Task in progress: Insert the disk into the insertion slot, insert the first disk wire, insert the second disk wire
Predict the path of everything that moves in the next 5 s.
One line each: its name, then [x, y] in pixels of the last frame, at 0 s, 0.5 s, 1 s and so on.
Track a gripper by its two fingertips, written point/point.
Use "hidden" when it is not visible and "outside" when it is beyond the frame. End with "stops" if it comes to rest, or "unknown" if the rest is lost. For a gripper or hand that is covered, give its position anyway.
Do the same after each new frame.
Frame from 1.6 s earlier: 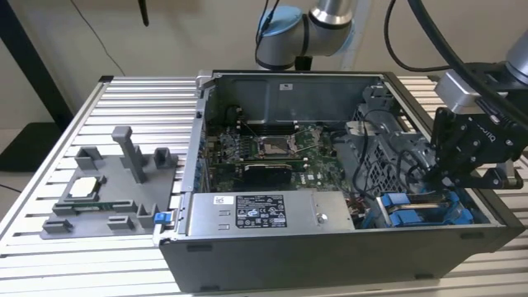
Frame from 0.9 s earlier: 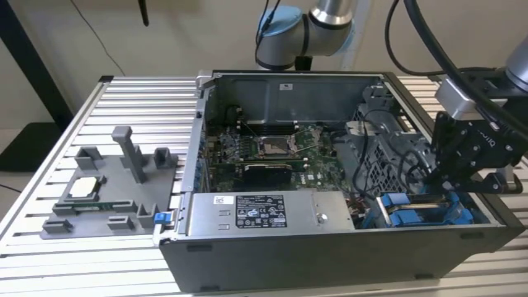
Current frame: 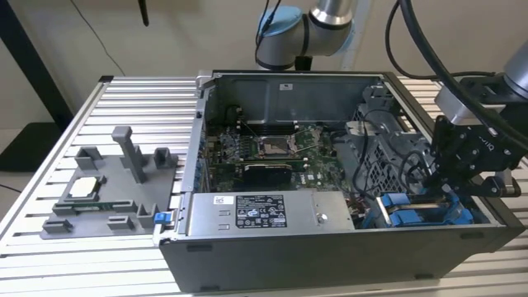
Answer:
gripper: [432, 190]/[432, 190] [433, 190]/[433, 190] [433, 190]/[433, 190] [433, 191]/[433, 191] [433, 191]/[433, 191] [432, 193]/[432, 193] [430, 195]/[430, 195] [424, 164]/[451, 215] [425, 163]/[452, 214] [428, 159]/[456, 210] [431, 154]/[461, 205]

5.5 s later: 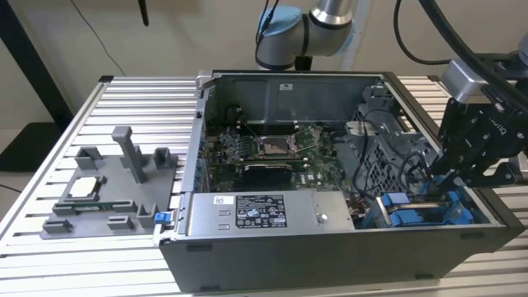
gripper: [433, 151]/[464, 202] [433, 151]/[463, 202] [434, 150]/[464, 202] [436, 147]/[467, 199] [440, 140]/[473, 192] [442, 138]/[475, 190] [442, 138]/[476, 190] [442, 138]/[476, 190] [444, 137]/[477, 188] [448, 134]/[481, 185] [454, 133]/[487, 184]

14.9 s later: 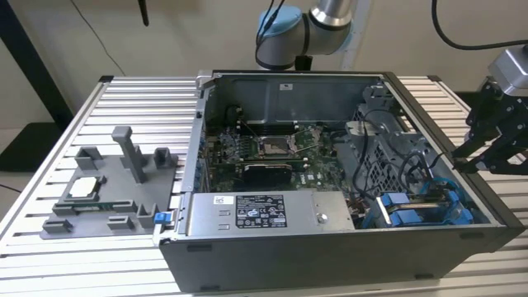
black SATA data cable: [428, 167] [428, 167] [427, 165] [425, 164] [424, 163] [423, 161] [420, 160] [417, 159] [414, 157] [411, 156] [408, 155]
gripper: [459, 142]/[476, 177] [460, 160]/[460, 160] [458, 156]/[458, 156] [457, 156]/[457, 156] [456, 156]/[456, 156] [453, 156]/[453, 156] [449, 156]/[449, 156] [445, 154]/[445, 154] [442, 151]/[442, 151] [436, 150]/[436, 150] [430, 149]/[430, 149]

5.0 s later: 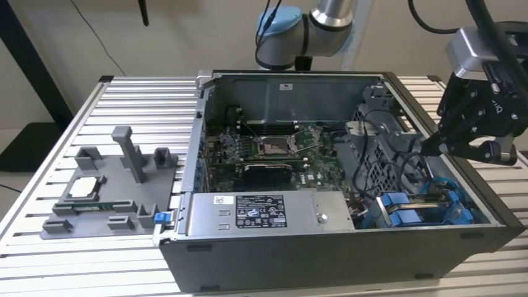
gripper: [430, 149]/[430, 149] [425, 148]/[425, 148] [421, 147]/[421, 147] [417, 148]/[417, 148] [414, 150]/[414, 150] [419, 159]/[419, 159] [425, 162]/[425, 162] [436, 167]/[436, 167] [443, 171]/[443, 171] [447, 173]/[447, 173] [447, 173]/[447, 173]

